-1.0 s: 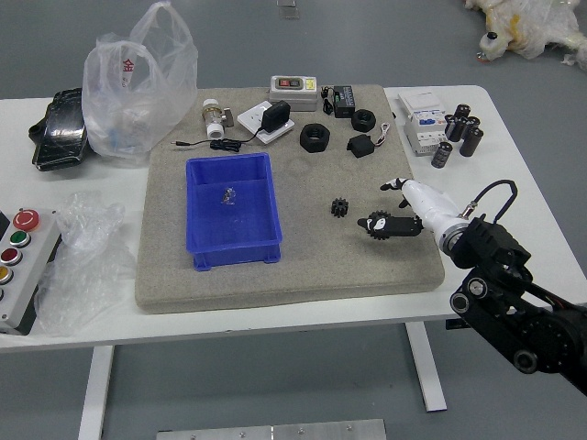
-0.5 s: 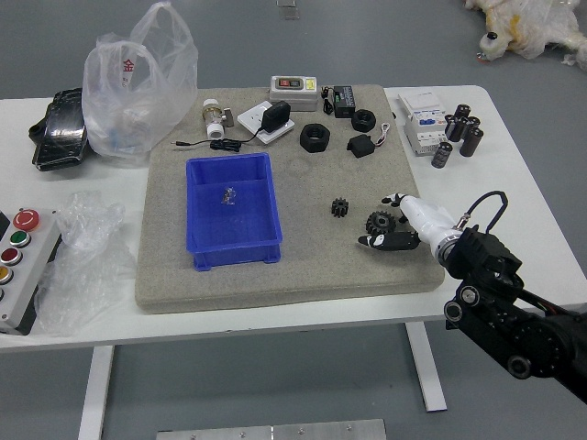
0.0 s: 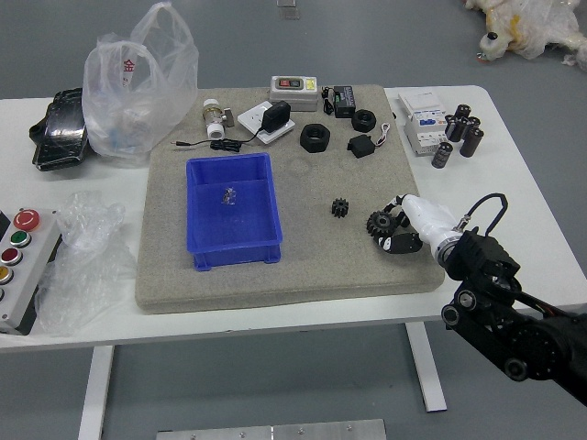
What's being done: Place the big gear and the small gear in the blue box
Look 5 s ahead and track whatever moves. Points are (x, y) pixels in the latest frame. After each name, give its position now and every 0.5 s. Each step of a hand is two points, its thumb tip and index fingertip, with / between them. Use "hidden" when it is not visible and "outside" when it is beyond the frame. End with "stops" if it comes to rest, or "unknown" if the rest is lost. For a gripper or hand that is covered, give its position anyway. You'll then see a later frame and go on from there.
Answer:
big black gear: (382, 225) (355, 178) (263, 175) (239, 227) (246, 234) stops
small black gear: (339, 207) (339, 207) (339, 207) hidden hidden (340, 208) (340, 210) (317, 204) (234, 196) (225, 241) (223, 250)
white and black robot hand: (379, 240)/(385, 210) (353, 193)/(359, 161) (268, 192)/(262, 151) (251, 223)/(237, 178) (279, 203)/(271, 145) (322, 214)/(320, 172) (332, 223)/(328, 202) (315, 215)/(307, 196) (238, 205)/(224, 179) (240, 225)/(221, 196) (263, 192)/(249, 163)

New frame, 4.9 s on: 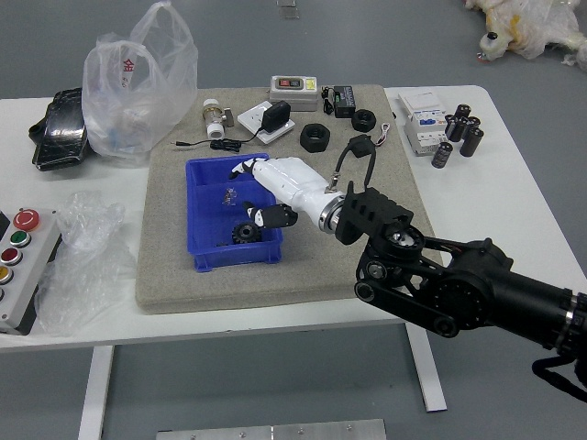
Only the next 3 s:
white and black robot hand: (246, 204)/(230, 176) (330, 144)/(326, 110) (421, 162)/(418, 126) (444, 164)/(436, 128) (468, 159)/(458, 126) (459, 156)/(448, 121) (453, 157)/(444, 124)

